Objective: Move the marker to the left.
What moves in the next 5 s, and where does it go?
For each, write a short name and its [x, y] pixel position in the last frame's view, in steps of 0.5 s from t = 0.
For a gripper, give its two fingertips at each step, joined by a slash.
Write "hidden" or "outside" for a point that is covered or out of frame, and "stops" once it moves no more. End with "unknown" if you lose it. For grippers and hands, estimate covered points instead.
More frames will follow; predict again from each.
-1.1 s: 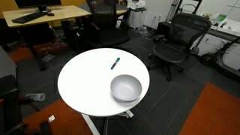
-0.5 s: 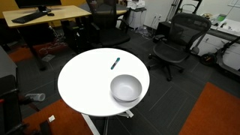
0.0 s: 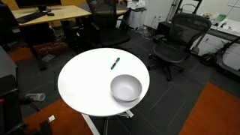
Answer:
teal marker: [116, 63] [116, 63] [116, 63] [116, 63] [116, 63] [116, 63] [116, 63] [116, 63] [116, 63] [114, 63] [112, 60]
gripper: [20, 38]/[12, 30] [66, 36]/[54, 31] [94, 47]/[82, 43] [109, 50]/[98, 47] [115, 53]/[104, 50] [117, 58]/[107, 54] [118, 60]/[108, 56] [117, 63]/[107, 59] [117, 64]/[109, 61] [115, 64]/[112, 63] [114, 63]/[112, 62]

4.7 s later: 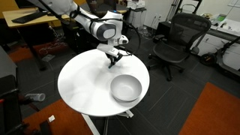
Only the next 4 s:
teal marker: [113, 63] [112, 57] [107, 53] [101, 52] [98, 52] [96, 54] stops
gripper: [114, 64]/[112, 63] [113, 60]/[111, 59] [107, 54]/[105, 53] [101, 54]/[99, 53] [96, 52]/[94, 52] [94, 53]/[92, 52] [95, 53]/[90, 52] [99, 44]/[89, 42] [98, 38]/[88, 36]

